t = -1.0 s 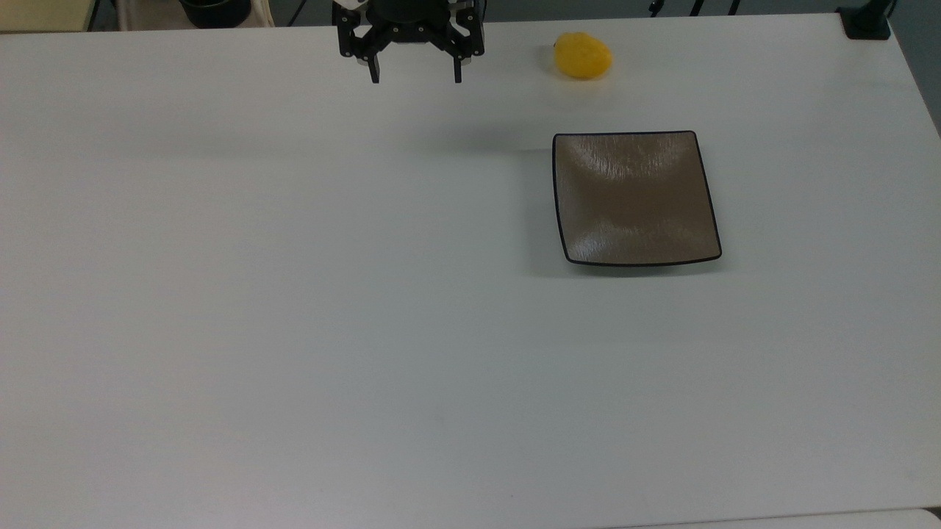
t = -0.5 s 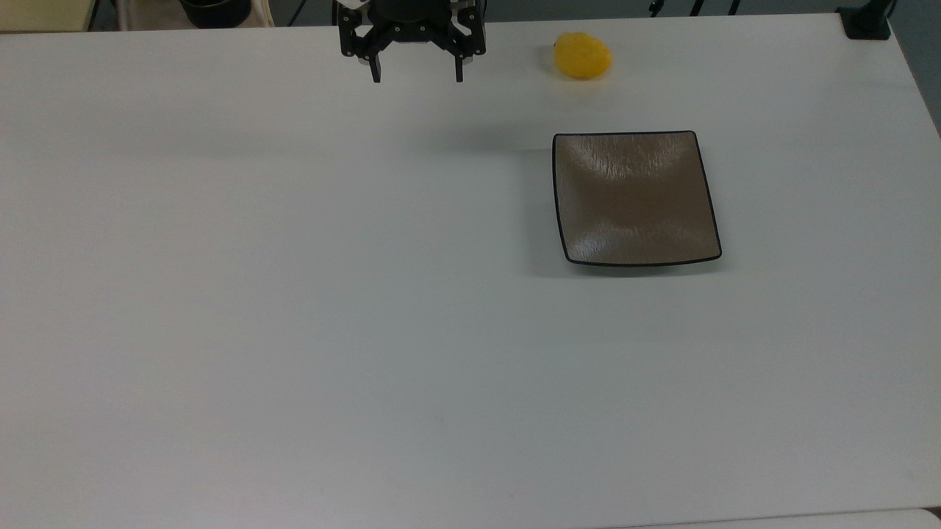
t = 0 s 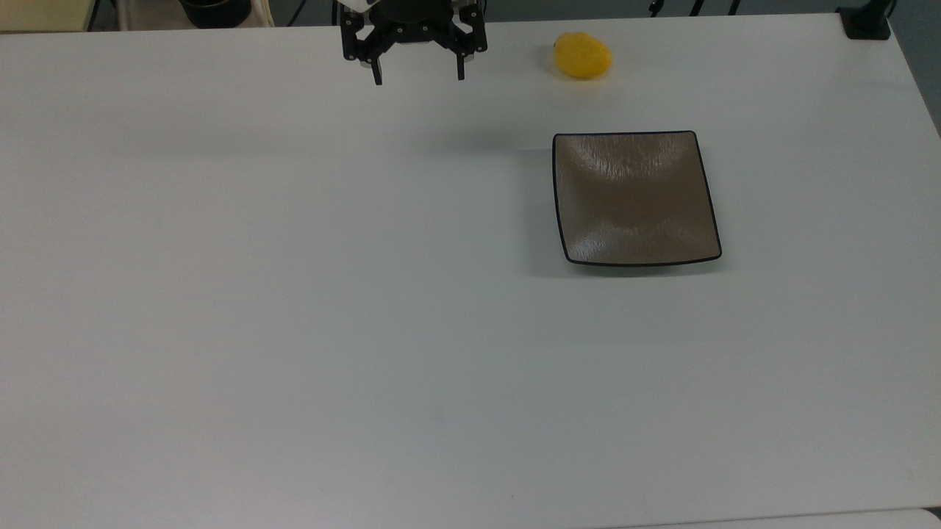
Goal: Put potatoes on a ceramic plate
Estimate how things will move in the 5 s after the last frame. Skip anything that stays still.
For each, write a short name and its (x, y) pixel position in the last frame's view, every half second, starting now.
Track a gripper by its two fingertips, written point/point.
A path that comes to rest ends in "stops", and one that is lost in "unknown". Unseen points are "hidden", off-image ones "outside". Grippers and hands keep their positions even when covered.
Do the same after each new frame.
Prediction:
yellow potato: (582, 56) (582, 56) (582, 56) (582, 56) (582, 56) (582, 56) (582, 56) (582, 56) (582, 55) (588, 54) (602, 56)
gripper: (384, 78)/(458, 73) (424, 83)/(489, 59) (487, 69)/(534, 32) (526, 47)/(560, 6) (558, 46)/(584, 4) (572, 52)/(594, 11) (575, 61)/(597, 19) (577, 66)/(598, 23) (575, 67)/(594, 28) (576, 66)/(590, 34) (591, 68)/(610, 38)

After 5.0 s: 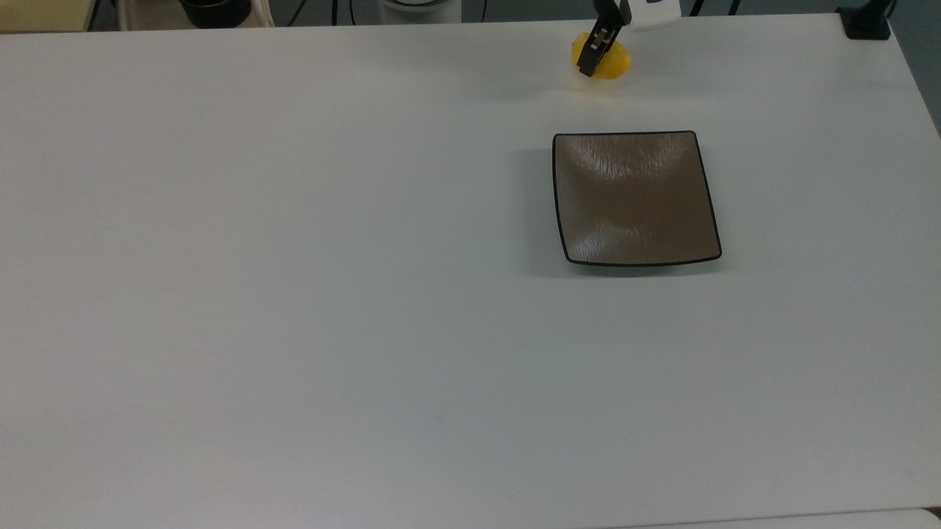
yellow potato: (601, 56) (632, 63) (649, 93) (627, 144) (622, 167) (626, 192) (643, 204) (650, 206) stops
gripper: (591, 68)/(610, 38) (615, 70)/(644, 45) (624, 100)/(666, 80) (606, 140)/(655, 122) (603, 139)/(663, 116) (571, 127)/(632, 108) (507, 97)/(575, 87) (421, 93)/(493, 94) (343, 69)/(419, 73) (333, 61)/(411, 65) (340, 55)/(417, 56)

